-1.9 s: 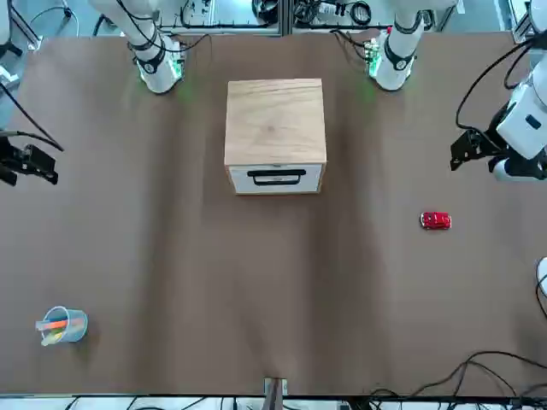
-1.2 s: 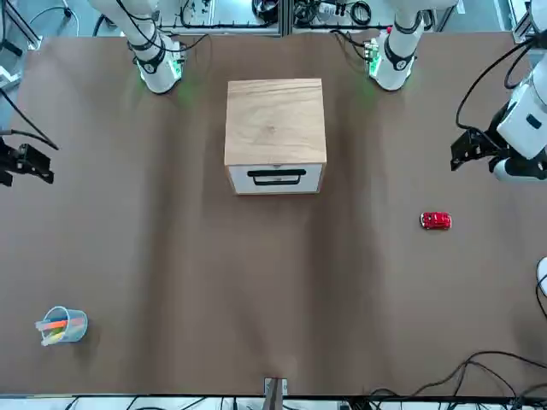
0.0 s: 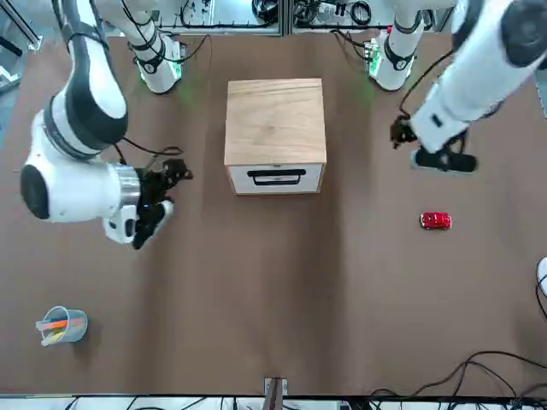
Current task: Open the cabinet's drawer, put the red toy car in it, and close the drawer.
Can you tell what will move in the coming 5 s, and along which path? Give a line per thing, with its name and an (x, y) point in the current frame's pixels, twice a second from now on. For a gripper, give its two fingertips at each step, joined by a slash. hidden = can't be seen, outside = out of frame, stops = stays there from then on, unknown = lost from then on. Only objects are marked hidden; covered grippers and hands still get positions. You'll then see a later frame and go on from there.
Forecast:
left gripper: (191, 178)/(188, 173) (223, 173)/(215, 166) (238, 179)/(229, 171) (253, 184)/(243, 177) (268, 190)/(256, 183) (262, 185)/(254, 179) (262, 181)/(255, 175) stops
right gripper: (395, 148)/(393, 141) (363, 142)/(362, 135) (346, 149)/(345, 142) (330, 155)/(328, 149) (313, 162)/(311, 155) stops

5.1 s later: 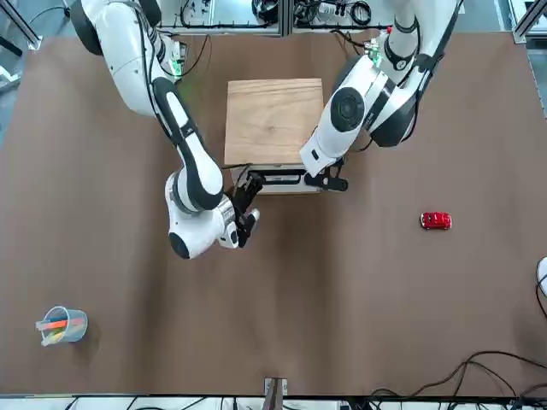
wooden drawer with white front and black handle: (275, 143) (275, 143) (275, 147) (275, 152) (275, 159) (275, 164) (275, 171) (275, 178) stops
left gripper: (264, 179)/(258, 175) (264, 179)/(258, 175) (263, 185)/(257, 181) (264, 191)/(258, 186) (263, 199)/(257, 193) (263, 205)/(257, 199) (261, 214)/(256, 208) (259, 223)/(254, 217) (258, 230)/(253, 223) (258, 232)/(254, 224) (257, 237)/(255, 231)
right gripper: (311, 163)/(309, 156) (312, 163)/(310, 156) (312, 163)/(310, 156) (312, 163)/(310, 156) (312, 163)/(310, 156) (312, 163)/(310, 156) (312, 163)/(310, 156) (312, 163)/(310, 156) (315, 164)/(314, 157) (323, 165)/(322, 157) (340, 170)/(338, 162)

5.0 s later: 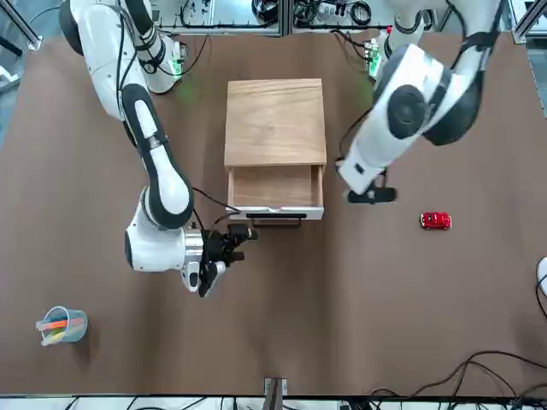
red toy car: (436, 220) (436, 220) (436, 220) (436, 220) (436, 220) (436, 220) (436, 220) (436, 220) (439, 221) (393, 206) (348, 192)
left gripper: (257, 237)/(255, 231) (220, 267)/(218, 261) (177, 266)/(174, 259) (114, 255)/(113, 249) (73, 256)/(73, 249) (67, 243)/(67, 235) (62, 223)/(63, 215) (44, 198)/(47, 190) (58, 182)/(60, 174) stops
right gripper: (340, 170)/(338, 162) (390, 196)/(385, 187) (432, 223)/(424, 213) (446, 229)/(439, 214) (450, 236)/(443, 210) (447, 237)/(440, 208) (443, 236)/(437, 209) (440, 231)/(437, 212) (444, 232)/(440, 212) (397, 218)/(394, 197) (350, 203)/(348, 182)

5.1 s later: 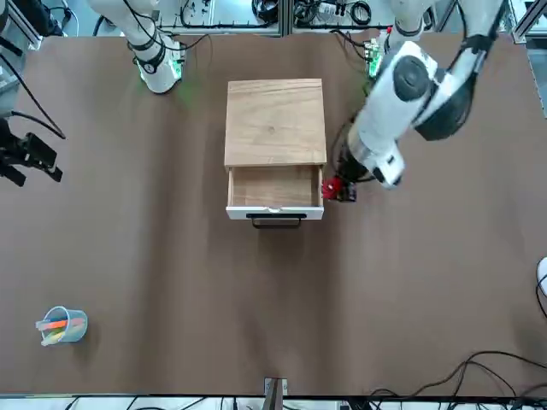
red toy car: (338, 189) (301, 176) (285, 191) stops
left gripper: (60, 181)/(62, 173) (61, 181)/(62, 173) (62, 182)/(64, 173) (64, 179)/(67, 172) (65, 180)/(67, 172) (65, 180)/(67, 172) (65, 180)/(67, 172) (69, 181)/(71, 173) (80, 182)/(82, 174) (99, 187)/(101, 179) (143, 199)/(144, 191)
right gripper: (341, 200)/(338, 179) (303, 186)/(302, 166) (285, 202)/(285, 181) (285, 202)/(284, 182) (283, 202)/(282, 182) (280, 202)/(280, 182) (278, 206)/(280, 179) (277, 208)/(279, 176) (288, 203)/(290, 173) (314, 195)/(315, 174) (350, 190)/(349, 178)

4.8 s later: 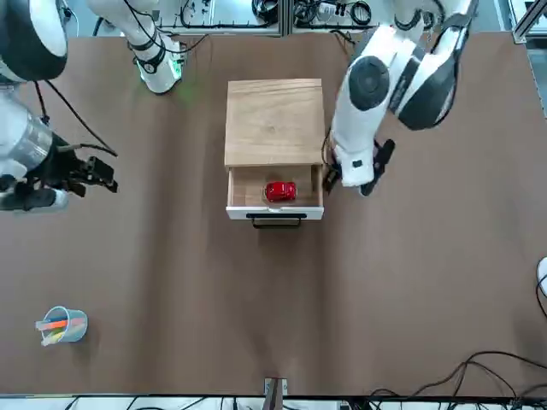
wooden drawer with white front and black handle: (275, 182) (275, 182) (275, 182) (275, 182) (275, 182) (275, 182) (275, 181) (275, 177) (275, 173) (275, 170) (275, 165)
red toy car: (280, 191) (280, 191) (280, 191) (280, 191) (280, 191) (280, 191) (280, 191) (279, 186) (279, 182) (279, 180) (279, 176)
left gripper: (115, 191)/(117, 184) (184, 209)/(184, 202) (224, 221)/(223, 214) (236, 226)/(235, 220) (242, 229)/(241, 223) (245, 223)/(244, 217) (246, 216)/(245, 210) (247, 211)/(244, 205) (247, 207)/(244, 201) (246, 205)/(244, 199) (246, 202)/(244, 196)
right gripper: (327, 192)/(327, 178) (385, 187)/(380, 179) (415, 174)/(409, 163) (448, 164)/(444, 155) (462, 159)/(459, 151) (457, 163)/(455, 155) (453, 172)/(451, 164) stops

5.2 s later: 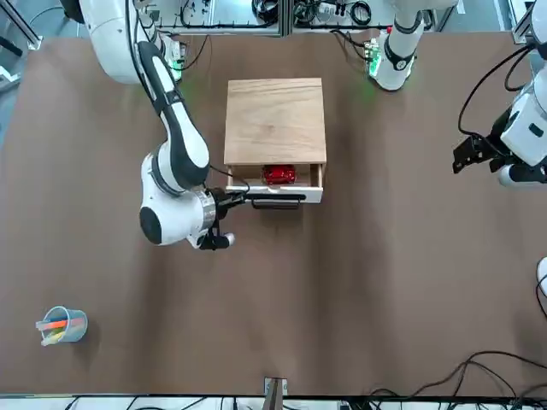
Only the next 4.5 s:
wooden drawer with white front and black handle: (275, 163) (275, 153) (275, 146) stops
left gripper: (246, 201)/(244, 195) (248, 188)/(244, 183) (248, 180)/(244, 175) (248, 179)/(244, 174) (247, 179)/(243, 173) (239, 188)/(235, 183) (206, 215)/(204, 210) (157, 226)/(156, 221) (108, 238)/(108, 231) (68, 247)/(69, 240)

